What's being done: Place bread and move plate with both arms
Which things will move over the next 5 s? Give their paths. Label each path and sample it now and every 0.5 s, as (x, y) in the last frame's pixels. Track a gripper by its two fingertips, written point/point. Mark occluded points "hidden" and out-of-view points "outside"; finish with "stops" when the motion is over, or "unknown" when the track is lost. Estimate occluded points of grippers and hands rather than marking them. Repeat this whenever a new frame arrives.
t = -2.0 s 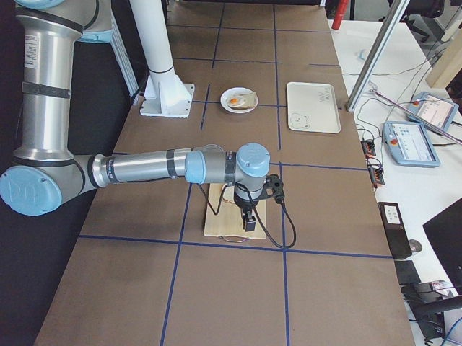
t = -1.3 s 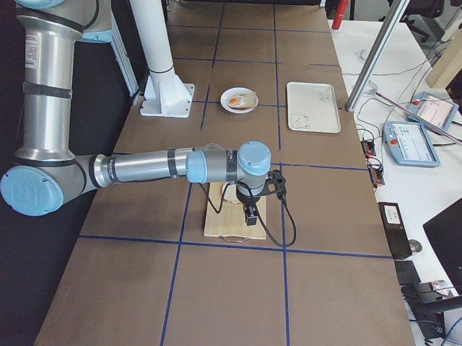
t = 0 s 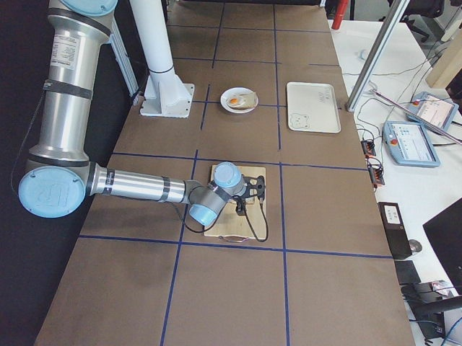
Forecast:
plain bread slice: (238, 194) (238, 194) (238, 194) (238, 193) (242, 176) (247, 148) (254, 108) (249, 102) (245, 96) (241, 96) (240, 97)
robot's right gripper: (245, 189)/(245, 210) (245, 191)/(245, 210) (246, 194)/(246, 205) (246, 198)/(246, 199) (245, 186)/(245, 186) (251, 158)/(251, 158) (258, 112)/(258, 113) (253, 90)/(253, 90) (248, 90)/(248, 90) (246, 95)/(246, 96) (246, 100)/(246, 104)

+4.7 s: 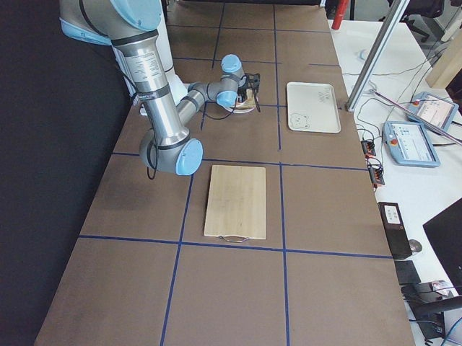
robot's left gripper: outside/(251, 1) outside/(252, 1) outside/(255, 1) outside/(266, 0) (268, 11)/(264, 14) (258, 38)/(259, 39) (249, 65)/(251, 64) (238, 83)/(240, 79) (238, 91)/(239, 88) (238, 93)/(239, 91) (238, 93)/(239, 93)
robot's right gripper: (246, 98)/(245, 99) (250, 104)/(248, 112) (265, 116)/(265, 131) (267, 159)/(274, 177) (245, 199)/(253, 221) (242, 203)/(249, 226) stops

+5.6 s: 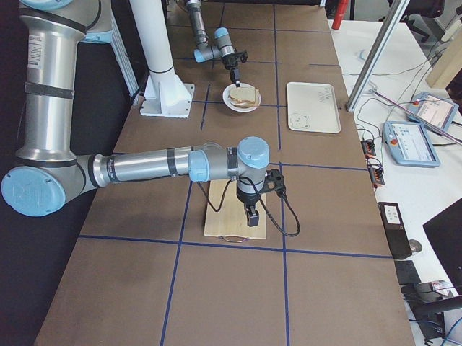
plain bread slice: (243, 94) (272, 83) (301, 89) (310, 94) (311, 97) stops
white round plate: (242, 97) (270, 87) (300, 93) (310, 97) (311, 100) stops
bread slice with fried egg: (244, 98) (274, 87) (303, 93) (312, 97) (313, 101) stops
robot's left gripper: (241, 89)/(241, 88) (263, 80)/(263, 80) (294, 86)/(294, 86) (303, 92)/(303, 92) (301, 92)/(306, 89) (295, 77)/(302, 74) (289, 48)/(292, 50) (282, 20)/(279, 26) outside/(269, 0) outside outside
robot's right gripper: (244, 201)/(250, 223) (244, 201)/(251, 223) (244, 201)/(251, 223) (244, 201)/(251, 224) (244, 201)/(251, 223) (244, 201)/(251, 223) (244, 201)/(250, 224) (239, 209)/(243, 233) (232, 213)/(234, 239) stops

